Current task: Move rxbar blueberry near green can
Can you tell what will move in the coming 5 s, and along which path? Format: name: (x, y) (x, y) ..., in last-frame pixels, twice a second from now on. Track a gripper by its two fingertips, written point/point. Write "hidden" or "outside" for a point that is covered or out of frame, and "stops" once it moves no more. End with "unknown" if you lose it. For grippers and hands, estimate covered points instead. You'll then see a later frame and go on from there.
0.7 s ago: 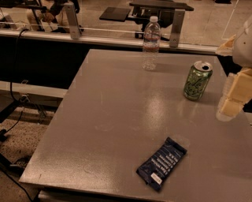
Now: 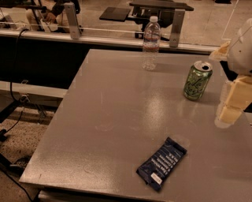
dark blue RXBAR snack bar: (162, 164) (162, 164) (162, 164) (162, 164) (162, 164) (161, 163) (160, 160) (159, 152) (173, 131) (195, 111) (208, 105)
robot gripper: (210, 58)/(220, 126) (184, 78)/(207, 146) (168, 94)/(199, 162) (159, 106)/(196, 175) (154, 118)/(191, 180) (152, 129)/(183, 178) (155, 137)/(175, 170) (159, 136)/(170, 159) (175, 116)/(183, 138) (199, 100)/(203, 119) (211, 95)/(213, 112)

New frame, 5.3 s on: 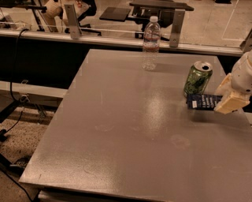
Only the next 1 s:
dark blue RXBAR snack bar: (212, 103) (209, 109) (206, 116)
robot gripper: (215, 94)/(216, 110) (212, 100)/(213, 117) (209, 106)/(210, 123)

